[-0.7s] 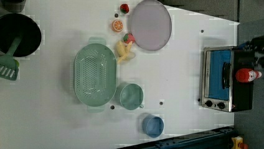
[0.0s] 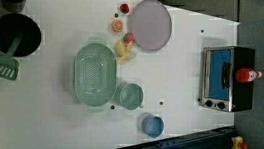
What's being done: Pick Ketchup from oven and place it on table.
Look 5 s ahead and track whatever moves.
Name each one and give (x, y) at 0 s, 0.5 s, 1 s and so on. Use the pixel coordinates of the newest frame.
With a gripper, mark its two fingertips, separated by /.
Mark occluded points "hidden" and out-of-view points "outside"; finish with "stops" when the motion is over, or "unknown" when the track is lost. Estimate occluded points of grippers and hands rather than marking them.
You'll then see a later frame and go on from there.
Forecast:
red ketchup bottle: (247, 75) (247, 75) (248, 75) (248, 74) (248, 73) (252, 75) (253, 75) (261, 70) (258, 62) (242, 60) (209, 70)
black robot gripper: outside outside outside outside (250, 65)/(252, 83) (252, 68)/(253, 82) (255, 68)/(255, 82) outside outside (228, 58)/(245, 68) (196, 70)/(210, 78)

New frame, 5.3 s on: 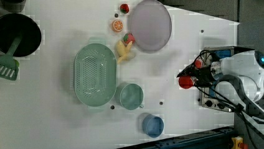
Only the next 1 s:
red ketchup bottle: (191, 75) (185, 76) (178, 75)
black robot gripper: (177, 76)/(191, 83) (178, 74)/(191, 83) (184, 70)/(197, 82)

